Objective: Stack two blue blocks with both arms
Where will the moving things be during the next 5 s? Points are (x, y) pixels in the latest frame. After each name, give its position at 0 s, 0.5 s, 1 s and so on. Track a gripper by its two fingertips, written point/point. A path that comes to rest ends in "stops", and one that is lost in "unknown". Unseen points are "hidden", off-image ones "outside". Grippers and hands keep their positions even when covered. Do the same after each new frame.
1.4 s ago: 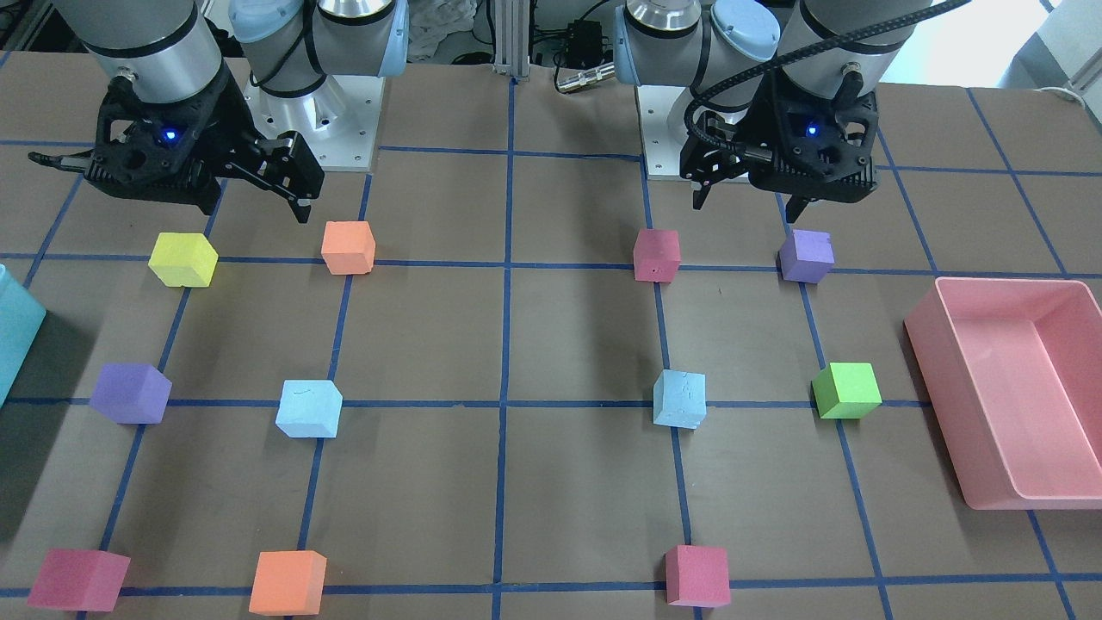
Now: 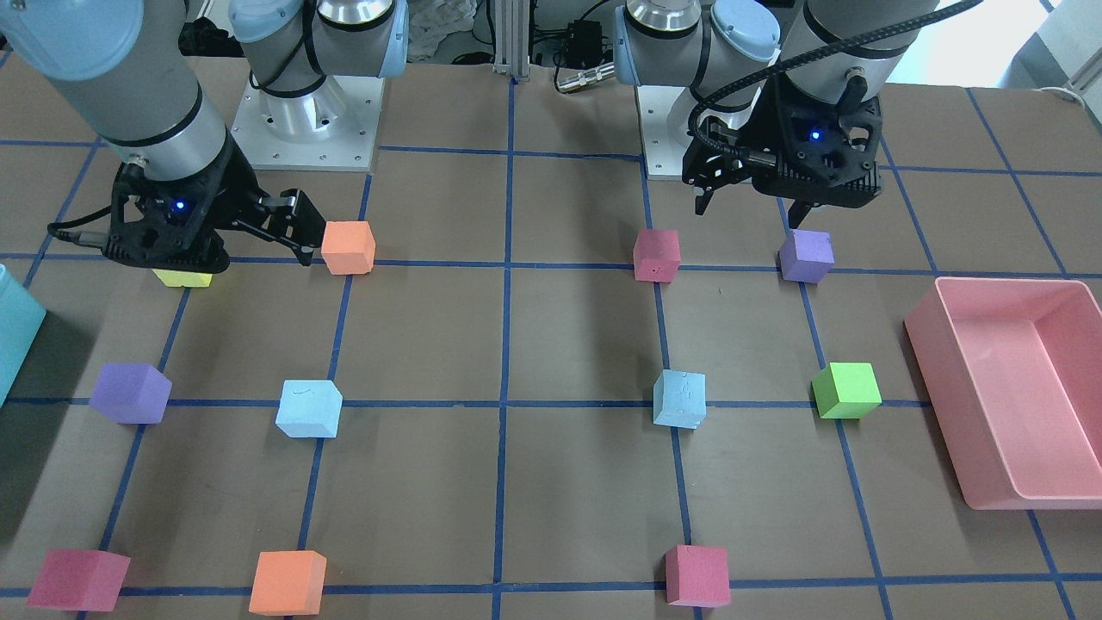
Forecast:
light blue block: (310, 408) (310, 408) (310, 408) (310, 408) (309, 409) (326, 398) (397, 356) (469, 313) (497, 293) (506, 284) (506, 284)
robot's right gripper: (306, 256)/(222, 250) (297, 342)/(217, 336) (310, 390)/(236, 384) (327, 416)/(260, 411) (338, 409)/(276, 404) (329, 410)/(290, 406) (429, 356)/(391, 350) (504, 296)/(468, 293) (516, 282)/(482, 280) stops

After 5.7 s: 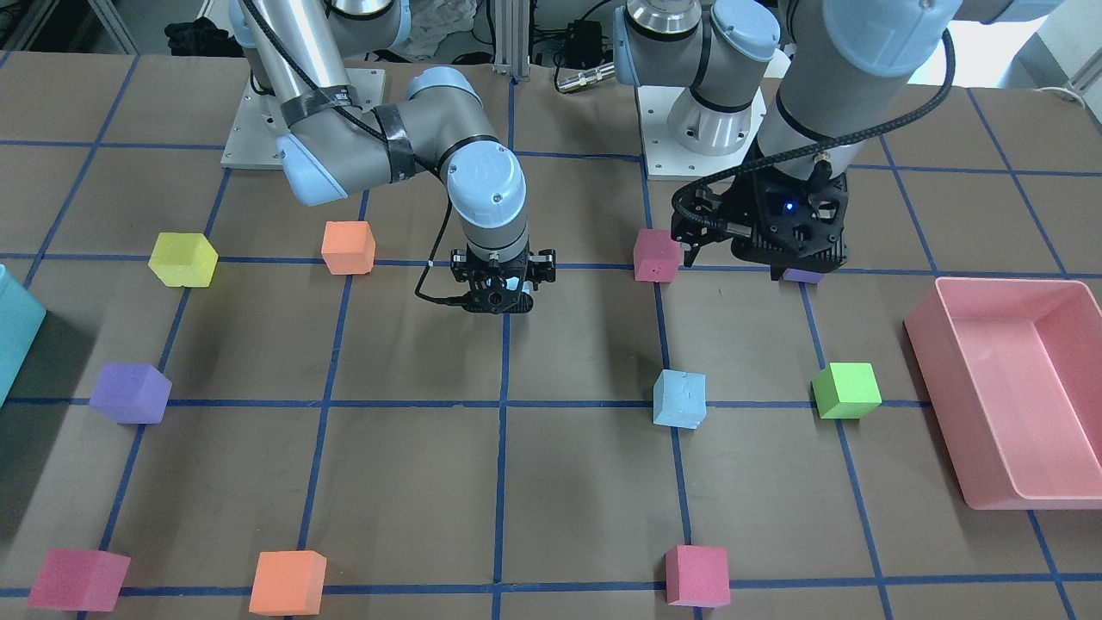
light blue block: (678, 400) (678, 400) (678, 400) (677, 400) (673, 400) (670, 400) (615, 350) (559, 301) (526, 273) (518, 267) (511, 263)
robot's left gripper: (769, 272)/(691, 260) (747, 312)/(676, 301) (729, 355)/(663, 344) (716, 388)/(654, 378) (707, 396)/(650, 388) (691, 398)/(654, 394) (608, 341)/(571, 337) (554, 276)/(517, 276) (538, 265)/(502, 268) (536, 262)/(501, 266) (529, 261)/(495, 265)
robot's right gripper: (531, 284)/(485, 283) (514, 291)/(451, 287) (400, 299)/(325, 294) (327, 272)/(247, 265) (308, 237)/(224, 234) (294, 221)/(207, 216) (286, 217)/(199, 206) (285, 215)/(198, 204) (284, 215)/(198, 203) (295, 203)/(209, 194) (301, 195)/(215, 189)

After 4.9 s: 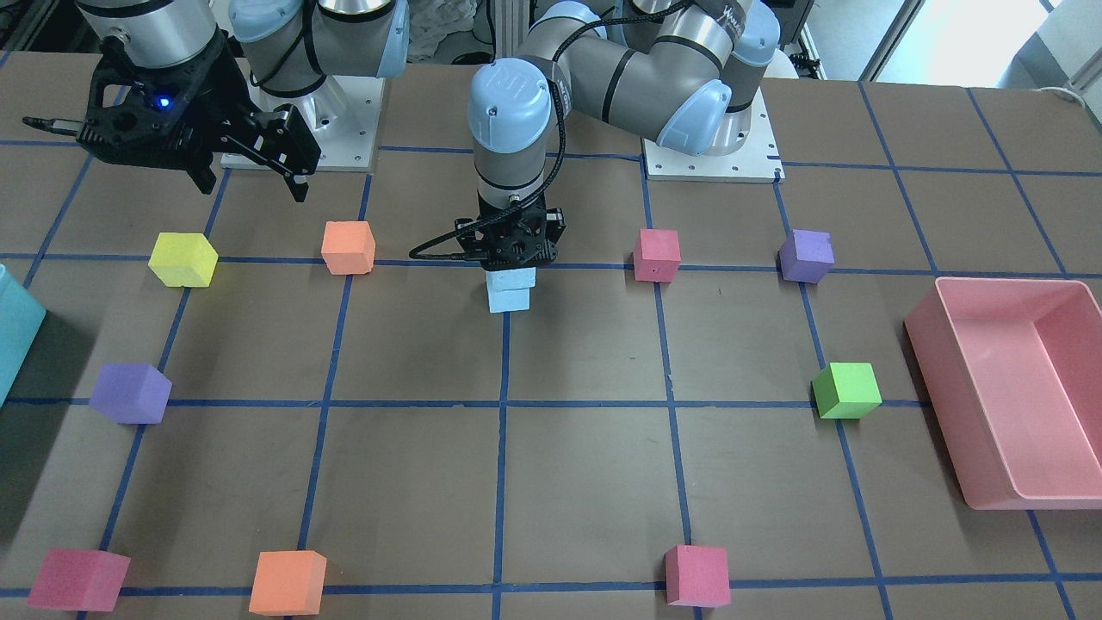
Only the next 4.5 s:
robot's left gripper: (531, 259)/(496, 264) (526, 267)/(492, 271) (527, 263)/(492, 266) (527, 261)/(493, 264) (529, 260)/(492, 264) (538, 255)/(480, 260) (547, 247)/(483, 252) (683, 223)/(609, 221) (791, 197)/(709, 198) (807, 207)/(723, 211)

